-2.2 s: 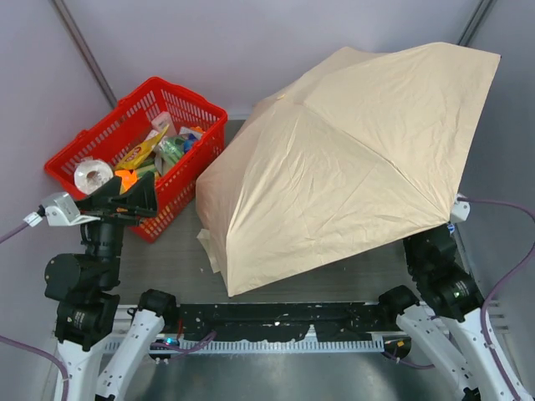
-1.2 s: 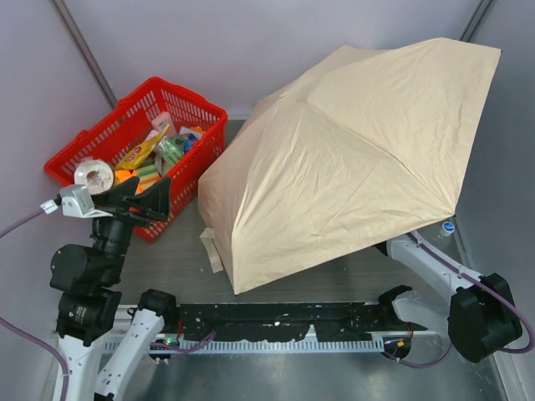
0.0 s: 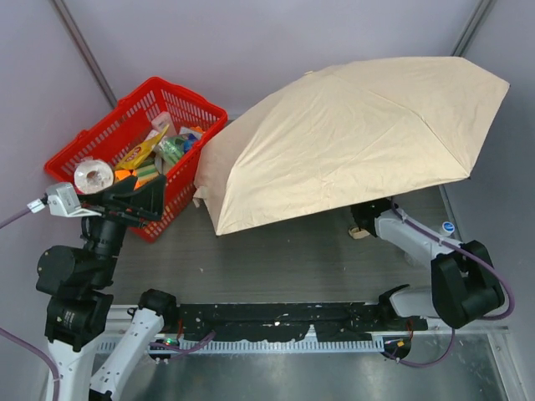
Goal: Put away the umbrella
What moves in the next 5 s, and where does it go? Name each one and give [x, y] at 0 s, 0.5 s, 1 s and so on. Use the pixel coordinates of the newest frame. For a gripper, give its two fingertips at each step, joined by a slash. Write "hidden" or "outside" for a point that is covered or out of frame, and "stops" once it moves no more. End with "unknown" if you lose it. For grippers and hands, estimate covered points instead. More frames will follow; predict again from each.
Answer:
beige umbrella with black lining: [347, 139] [355, 109] [350, 74] [343, 65] [348, 49] [359, 47] [363, 54] [378, 63] [385, 62] [384, 51] [374, 51]
robot's left gripper: [137, 173]/[165, 172] [125, 180]/[145, 169] [151, 177]/[167, 170] [250, 189]/[258, 188] [327, 177]/[343, 177] [350, 169]/[352, 170] [323, 171]/[324, 171] [319, 162]/[321, 163] [285, 136]/[306, 137] [337, 153]/[344, 152] [341, 150]/[341, 150]
robot's right gripper: [336, 167]/[339, 166] [360, 155]/[364, 155] [340, 146]/[344, 147] [327, 137]/[329, 138] [328, 121]/[329, 122] [330, 120]/[331, 121] [323, 105]/[341, 110] [326, 107]/[328, 108] [339, 94]/[340, 95] [338, 84]/[337, 84] [328, 79]/[325, 82]

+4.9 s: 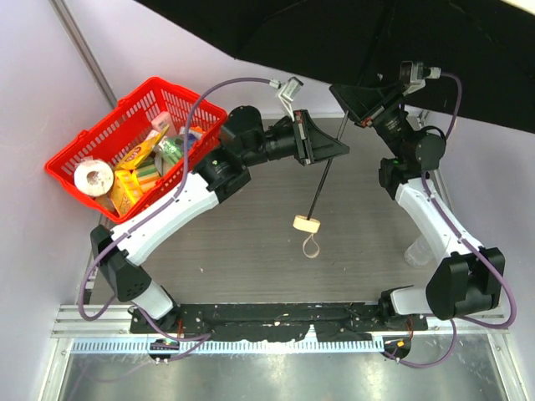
beige umbrella with black lining: [376, 48] [367, 57] [357, 67] [358, 64] [356, 78] [355, 81] [355, 80] [349, 76] [369, 78] [376, 79] [378, 78]
robot's left gripper: [347, 147]/[348, 147] [324, 160]/[325, 160] [309, 151]/[331, 156] [337, 154]/[338, 154] [333, 161]/[334, 161] [335, 163]/[336, 163] [337, 164]/[338, 163] [335, 161]/[336, 160] [339, 153]/[341, 153] [331, 153]/[340, 152] [325, 186]/[333, 187]
robot's right gripper: [333, 85]/[331, 85] [320, 85]/[326, 93] [310, 99]/[311, 101] [315, 88]/[314, 88] [335, 63]/[334, 76] [352, 49]/[349, 64] [348, 53]/[347, 60] [342, 56]/[342, 60] [348, 73]/[348, 78] [358, 76]/[357, 81] [358, 65]/[356, 70]

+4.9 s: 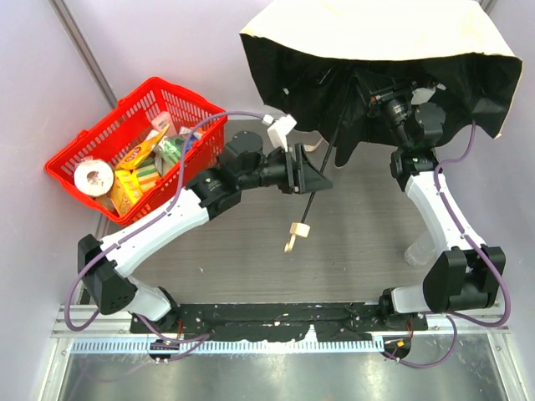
beige umbrella with black lining: [376, 79] [387, 74] [325, 116] [330, 113] [339, 114] [342, 122] [335, 127] [330, 134] [330, 146] [332, 159] [328, 167]
robot's left gripper: [322, 183]/[332, 183] [327, 174]/[328, 174] [317, 160]/[318, 160] [307, 161]/[320, 160] [323, 168]/[324, 168] [324, 172]/[325, 172] [316, 164]/[317, 164] [293, 194]/[309, 193] [237, 181]/[255, 198] [250, 148]/[276, 148] [260, 164]/[276, 171]
robot's right gripper: [357, 70]/[356, 75] [363, 59]/[362, 64] [307, 124]/[309, 128] [320, 115]/[321, 119] [323, 116]/[324, 120] [324, 126]/[325, 130] [308, 143]/[309, 146] [311, 141]/[312, 144] [304, 158]/[306, 154] [309, 176]/[310, 170] [307, 179]/[309, 173]

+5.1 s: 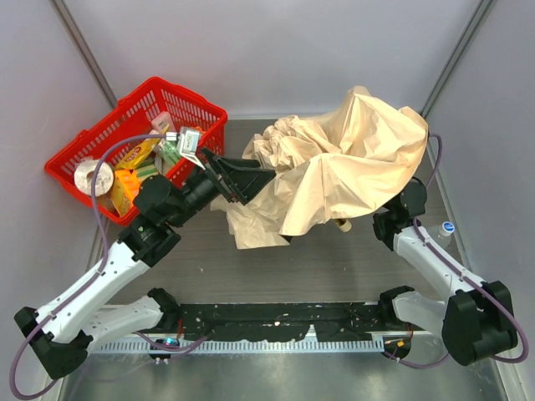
beige umbrella with black lining: [326, 170] [328, 167] [327, 168] [324, 170] [319, 173] [315, 177] [317, 186] [317, 184] [319, 177] [308, 178] [281, 175]
robot's left gripper: [259, 162]/[274, 170] [267, 149]/[285, 154] [290, 139]/[303, 147] [298, 142]/[298, 142] [283, 138]/[283, 139] [280, 142]/[282, 141] [238, 152]/[255, 153] [282, 149]/[297, 160] [301, 141]/[307, 151] [288, 148]/[288, 149] [251, 140]/[252, 140]
robot's right gripper: [306, 176]/[307, 171] [307, 176]/[307, 170] [304, 179]/[304, 174] [303, 183]/[304, 175] [298, 202]/[304, 187] [293, 200]/[294, 199] [298, 201]/[298, 200] [296, 203]/[296, 201] [294, 200]/[294, 198] [297, 205]/[306, 192] [329, 196]/[347, 193]

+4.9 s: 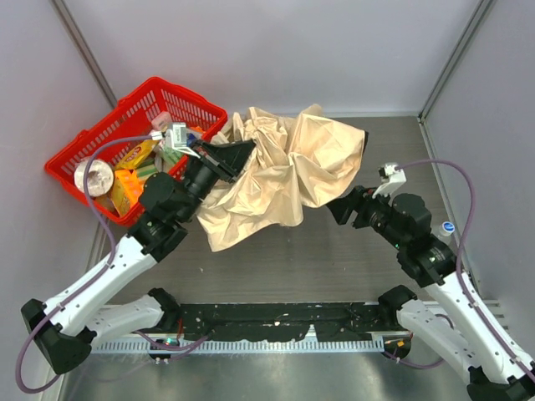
beige umbrella with black lining: [282, 174] [278, 180] [280, 181] [284, 184] [288, 188] [291, 188] [292, 185] [287, 183] [281, 181] [296, 179] [327, 182]
robot's left gripper: [252, 140]/[253, 140] [258, 143]/[258, 143] [263, 145]/[263, 145] [277, 149]/[277, 149] [276, 152]/[276, 151] [288, 158]/[288, 158] [297, 162]/[297, 162] [301, 167]/[301, 167] [303, 170]/[303, 170] [290, 157]/[295, 169] [251, 150]/[268, 163]
robot's right gripper: [327, 203]/[346, 200] [321, 192]/[335, 182] [293, 195]/[294, 194] [265, 220]/[277, 210] [325, 205]/[348, 190] [295, 193]/[321, 177] [290, 193]/[310, 173] [283, 193]/[297, 170] [276, 192]/[278, 184] [295, 191]/[302, 185] [325, 185]/[335, 181]

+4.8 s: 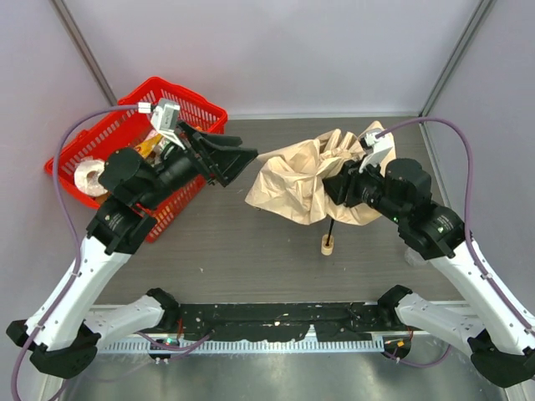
beige umbrella with black lining: [323, 180] [334, 184] [328, 187] [327, 191] [336, 190] [341, 188] [340, 188] [338, 189] [366, 152] [361, 144] [316, 193]
robot's left gripper: [245, 139]/[261, 150] [256, 182]/[275, 197] [319, 181]/[319, 181] [277, 168]/[292, 177] [304, 196]/[312, 201] [307, 203]/[319, 206] [312, 195]/[312, 196] [302, 185]/[303, 185] [254, 163]/[272, 173] [224, 194]/[244, 200] [198, 204]/[218, 207]
robot's right gripper: [322, 182]/[332, 178] [330, 193]/[340, 187] [314, 200]/[323, 193] [323, 197]/[333, 192] [329, 191]/[340, 187] [330, 190]/[341, 187] [337, 193]/[348, 189] [338, 205]/[347, 198] [360, 178]/[373, 174] [331, 166]/[337, 159] [294, 232]/[299, 223]

